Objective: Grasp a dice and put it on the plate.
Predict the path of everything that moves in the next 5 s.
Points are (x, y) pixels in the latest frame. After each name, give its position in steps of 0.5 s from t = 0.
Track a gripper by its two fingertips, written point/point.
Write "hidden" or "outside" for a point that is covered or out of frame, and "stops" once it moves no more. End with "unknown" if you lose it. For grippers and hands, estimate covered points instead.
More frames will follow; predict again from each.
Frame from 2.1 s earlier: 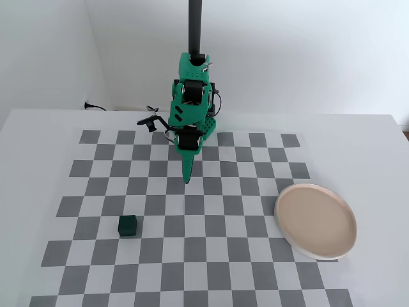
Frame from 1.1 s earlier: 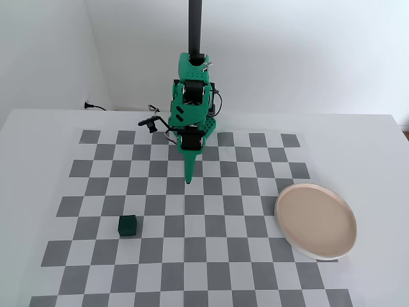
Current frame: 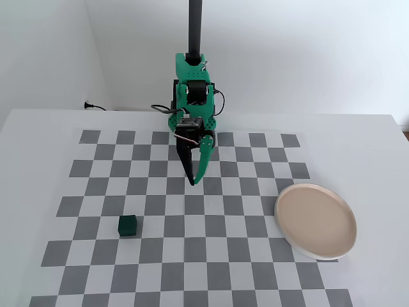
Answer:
dark green cube: (128, 226) (128, 226) (128, 226) (128, 226) (128, 226) (128, 226) (128, 226) (129, 226) (130, 226) (129, 226) (143, 229)
gripper: (193, 185)/(193, 185) (200, 187)/(201, 187) (197, 194)/(209, 193) (183, 209)/(197, 210) (147, 216)/(160, 220) (120, 221)/(134, 228) (116, 224)/(134, 234) (120, 228)/(137, 237) (122, 230)/(139, 238) (122, 231)/(133, 236) (134, 236)/(146, 241)

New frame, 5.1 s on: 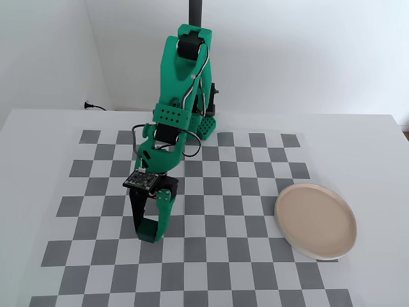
dark green cube: (147, 230) (203, 215) (262, 198) (295, 196) (314, 203) (313, 210) (313, 218) (313, 224) stops
gripper: (140, 237)/(152, 241) (196, 227)/(210, 227) (260, 208)/(273, 203) (294, 206)/(303, 198) (310, 213)/(318, 205) (313, 218)/(321, 210) (310, 222)/(320, 212) (302, 216)/(308, 211) (279, 200)/(279, 200) (252, 187)/(252, 187) (235, 183)/(235, 183)

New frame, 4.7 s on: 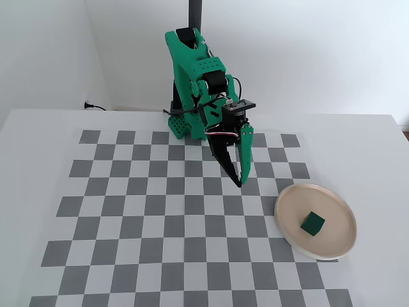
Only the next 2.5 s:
gripper: (242, 186)/(242, 186) (225, 185)/(225, 185) (209, 184)/(209, 184) (205, 185)/(205, 185) (193, 187)/(193, 187) (186, 184)/(186, 184)

